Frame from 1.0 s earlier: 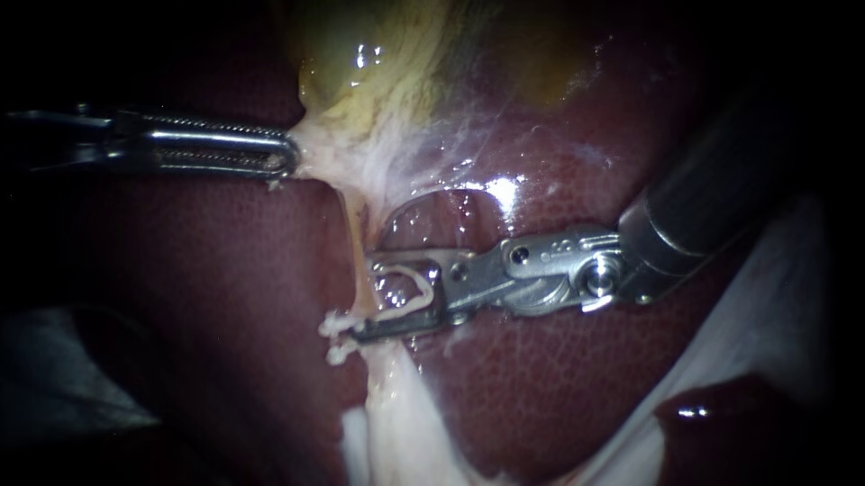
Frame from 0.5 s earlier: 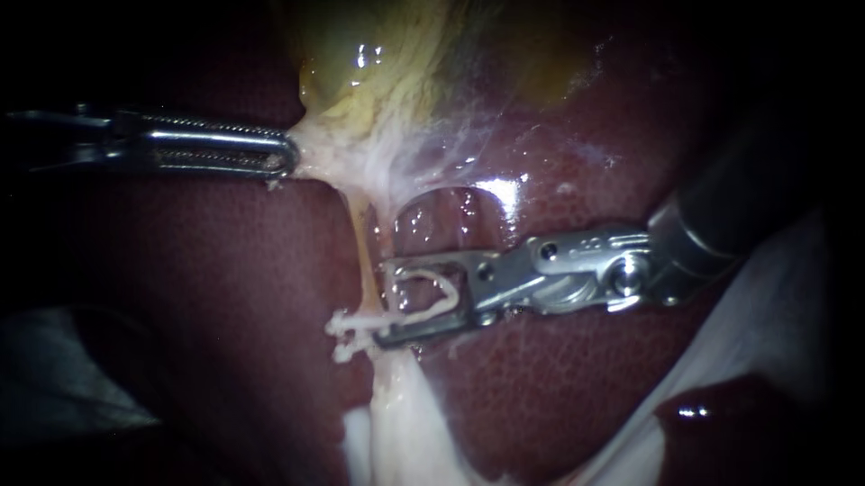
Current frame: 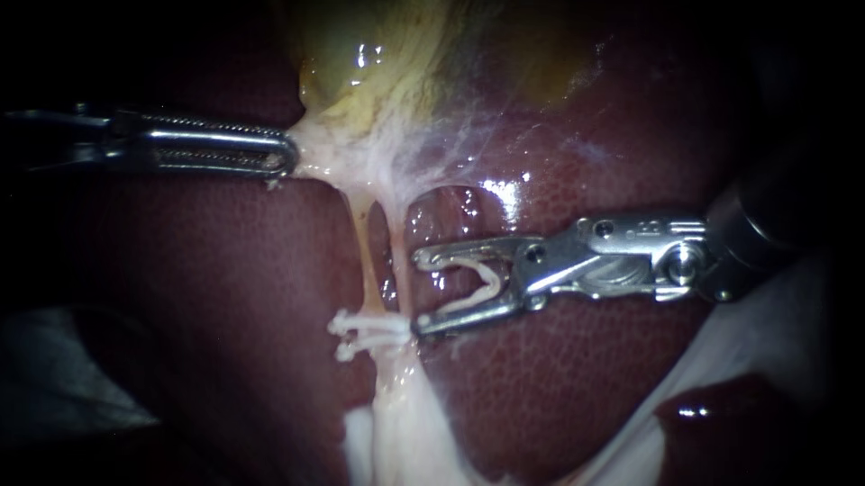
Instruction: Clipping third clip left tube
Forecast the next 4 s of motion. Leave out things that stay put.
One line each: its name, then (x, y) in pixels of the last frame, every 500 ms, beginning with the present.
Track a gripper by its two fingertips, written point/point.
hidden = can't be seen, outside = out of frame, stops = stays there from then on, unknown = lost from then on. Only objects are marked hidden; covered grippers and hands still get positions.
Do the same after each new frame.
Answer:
white surgical clip: (458, 286) (435, 288) (419, 287) (417, 283) (388, 289) (364, 282) (358, 276) (355, 272) (354, 270)
right gripper: (415, 258)/(415, 325) (393, 261)/(391, 325) (379, 262)/(376, 323) (377, 257)/(375, 316) (350, 264)/(339, 323) (322, 258)/(318, 316) (313, 253)/(313, 310) (309, 249)/(311, 306) (307, 247)/(309, 304)

